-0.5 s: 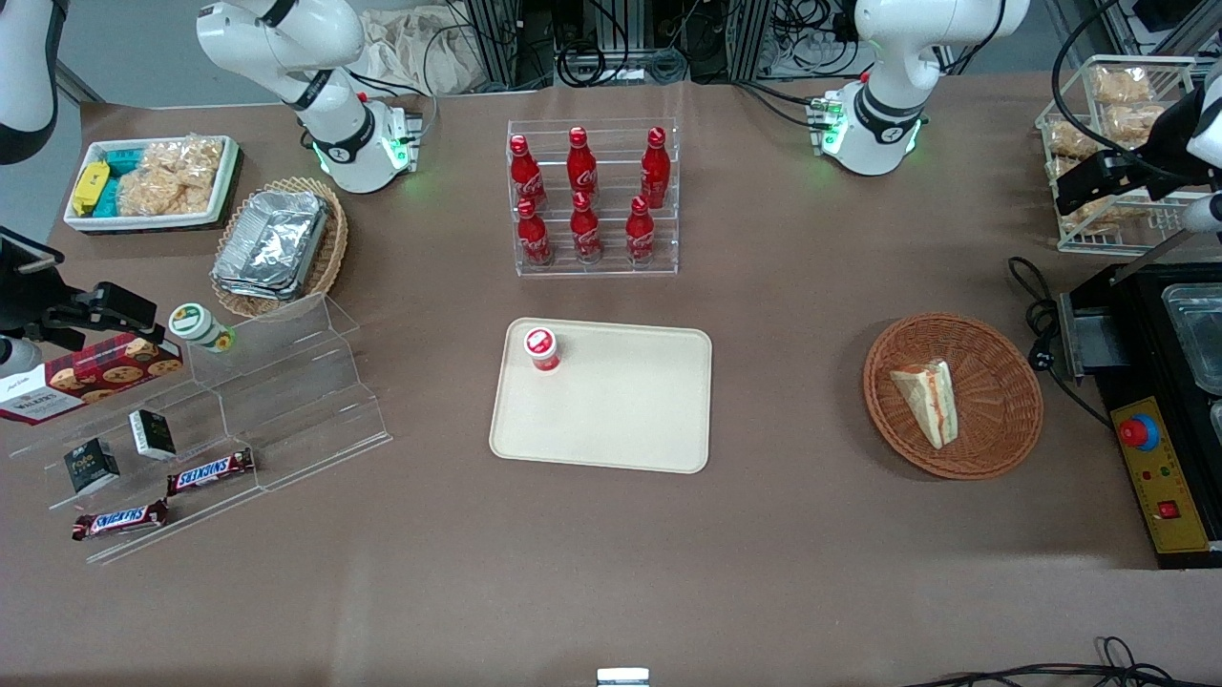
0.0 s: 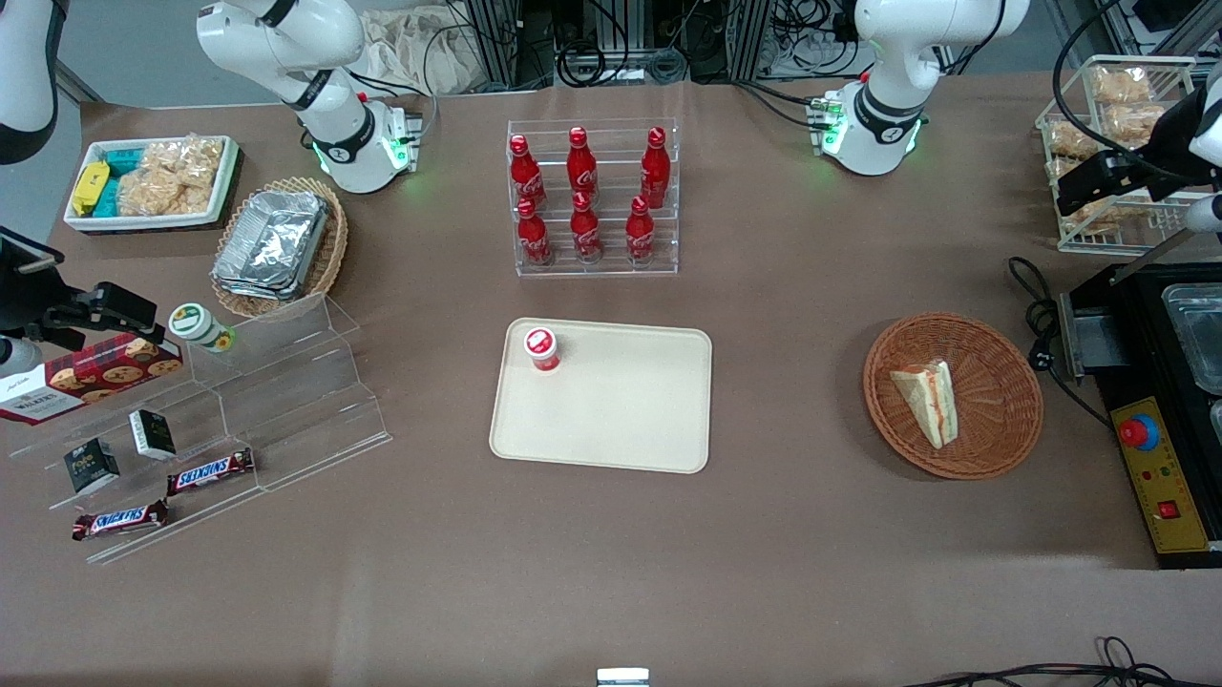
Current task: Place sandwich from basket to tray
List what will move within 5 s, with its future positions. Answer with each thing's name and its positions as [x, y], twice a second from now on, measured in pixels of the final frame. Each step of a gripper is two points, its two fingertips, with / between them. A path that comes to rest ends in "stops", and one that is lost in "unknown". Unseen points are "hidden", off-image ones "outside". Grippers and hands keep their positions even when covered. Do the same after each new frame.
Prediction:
wrapped triangular sandwich: [928, 401] [928, 401] [928, 401] [928, 401] [928, 401] [947, 388] [993, 355] [1025, 316] [996, 258] [857, 226] [768, 281]
gripper: [1067, 220]/[1148, 205] [1052, 242]/[1130, 227] [1010, 329]/[1078, 310] [932, 387]/[987, 367] [911, 408]/[962, 391] [920, 404]/[948, 394] [970, 384]/[982, 380] [1042, 308]/[1053, 304] [995, 239]/[1008, 236] [850, 203]/[862, 198] [750, 262]/[761, 258]

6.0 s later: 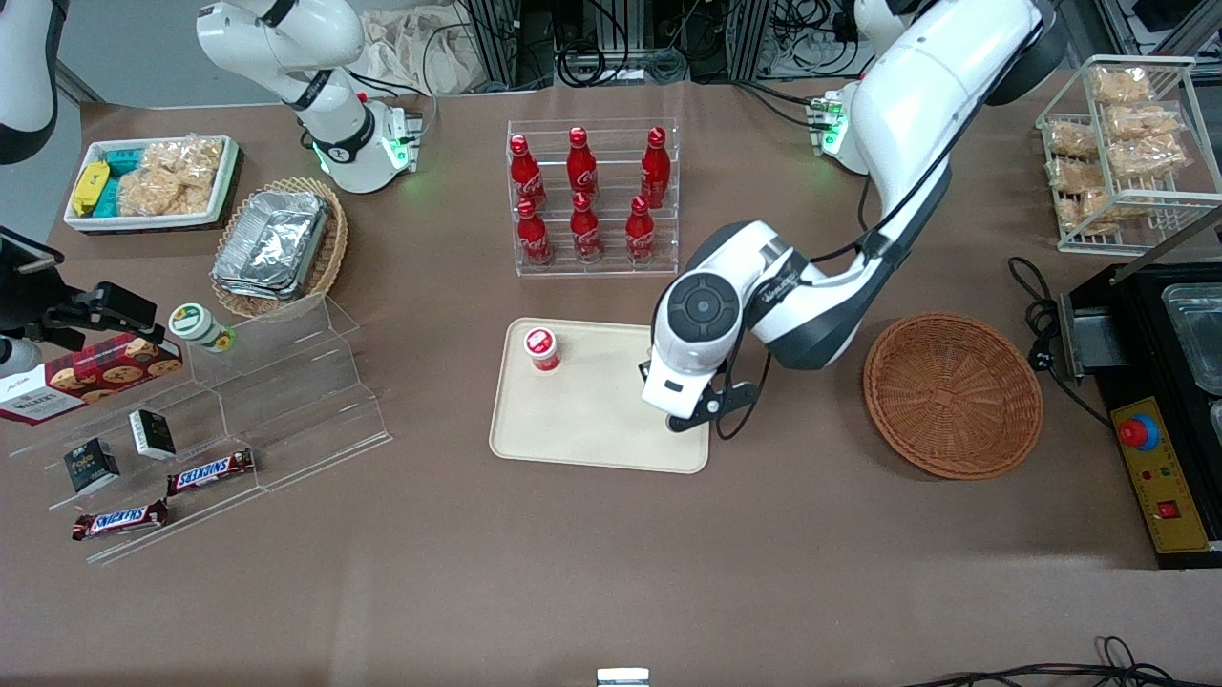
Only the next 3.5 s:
gripper: [679, 378]/[687, 375] [675, 403]/[683, 400] [671, 404]/[680, 400] [658, 412]/[689, 398] [670, 428]/[717, 396] [732, 405]/[782, 363] [817, 361]/[876, 323] [960, 300]/[1031, 273]

